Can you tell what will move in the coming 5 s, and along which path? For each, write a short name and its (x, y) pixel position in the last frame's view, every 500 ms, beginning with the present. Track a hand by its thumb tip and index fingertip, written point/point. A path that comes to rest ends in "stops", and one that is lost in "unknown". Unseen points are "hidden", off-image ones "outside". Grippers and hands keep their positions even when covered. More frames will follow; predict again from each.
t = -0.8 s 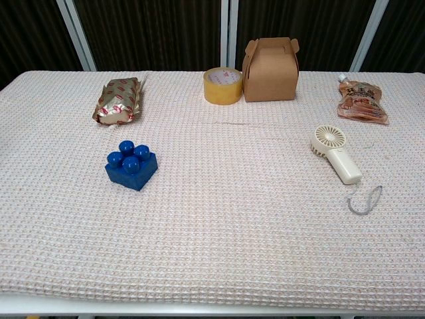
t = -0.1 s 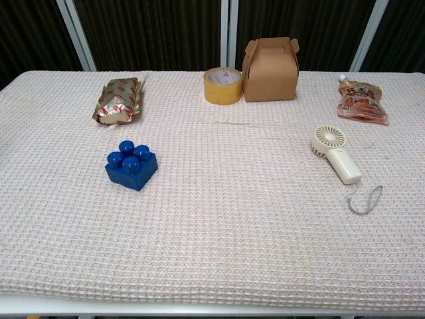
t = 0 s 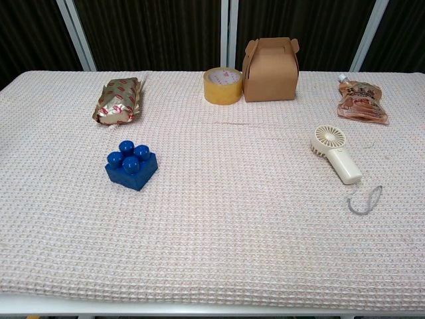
right robot hand: outside outside outside (422, 191)/(364, 137) (407, 192)/(351, 142) (392, 195)/(339, 148) (389, 197)/(336, 148) (388, 200)/(336, 149) (387, 207)/(338, 153) (388, 203)/(341, 149) (397, 167)/(349, 107)

